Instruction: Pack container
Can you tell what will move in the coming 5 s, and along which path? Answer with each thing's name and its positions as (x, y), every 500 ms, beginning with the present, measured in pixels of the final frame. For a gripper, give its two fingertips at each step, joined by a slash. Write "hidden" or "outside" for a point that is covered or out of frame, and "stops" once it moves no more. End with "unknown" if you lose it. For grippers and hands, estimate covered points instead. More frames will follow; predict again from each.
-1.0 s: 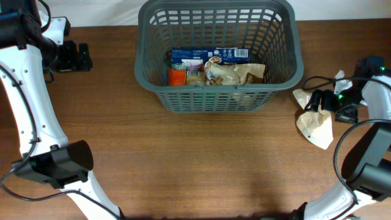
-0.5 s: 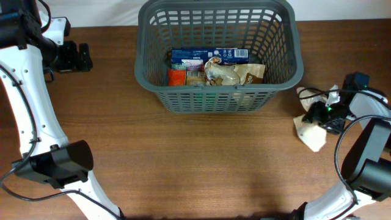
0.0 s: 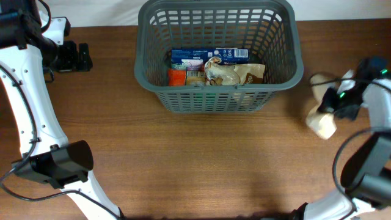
crumpled beige pouch: (322, 106) (326, 29) (271, 49) (239, 62) stops
right gripper: (318, 109)/(323, 111) (321, 28)/(324, 34) (260, 48)/(262, 53) (223, 58)/(227, 40) (301, 41)/(304, 12) (339, 76)/(354, 45) (323, 96)/(359, 93) (306, 115)/(364, 141) (304, 120)/(337, 133) (296, 125)/(329, 136) (293, 127)/(326, 137)

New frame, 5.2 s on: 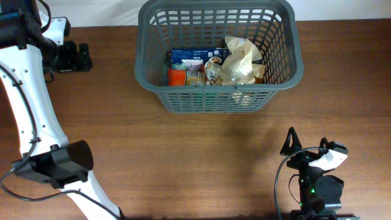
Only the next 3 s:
left gripper: (86, 45)/(91, 66) (110, 65)/(114, 87) (99, 93)/(130, 107) (94, 118)/(140, 126) (101, 133)/(142, 138) (93, 134)/(135, 136) (92, 136)/(134, 136)

